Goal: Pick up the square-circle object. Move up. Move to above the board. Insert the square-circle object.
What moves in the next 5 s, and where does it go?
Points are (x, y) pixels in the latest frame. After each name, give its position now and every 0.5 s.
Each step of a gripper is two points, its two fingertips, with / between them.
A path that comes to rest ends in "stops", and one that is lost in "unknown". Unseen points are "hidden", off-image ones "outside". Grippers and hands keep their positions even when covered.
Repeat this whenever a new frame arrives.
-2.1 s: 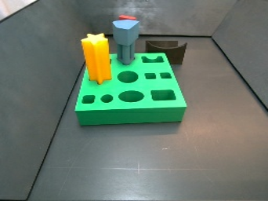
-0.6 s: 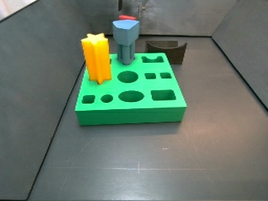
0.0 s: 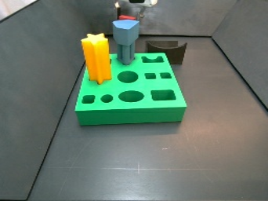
red two-legged square-circle peg: (127, 32) (127, 32) (127, 32) (127, 32) (127, 27) (126, 13) (126, 0) hidden hidden hidden hidden
gripper: (139, 24)/(121, 19) (139, 31)/(121, 27) (134, 29)/(126, 27) (134, 29)/(126, 27) (133, 27)/(124, 25) (133, 12)/(125, 11) outside outside outside outside outside

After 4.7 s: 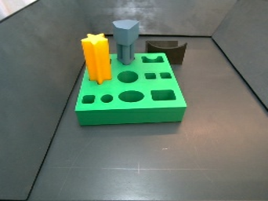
red two-legged square-circle peg: hidden hidden hidden hidden hidden (105, 41) (96, 63) (91, 75) (91, 78) (90, 77) (93, 80)
gripper: outside outside outside outside (120, 8)/(96, 9) (120, 43)/(99, 43) (106, 64)/(87, 65) (103, 75)/(84, 76) (104, 77)/(85, 78) (103, 76)/(84, 76) (106, 79)/(88, 79)

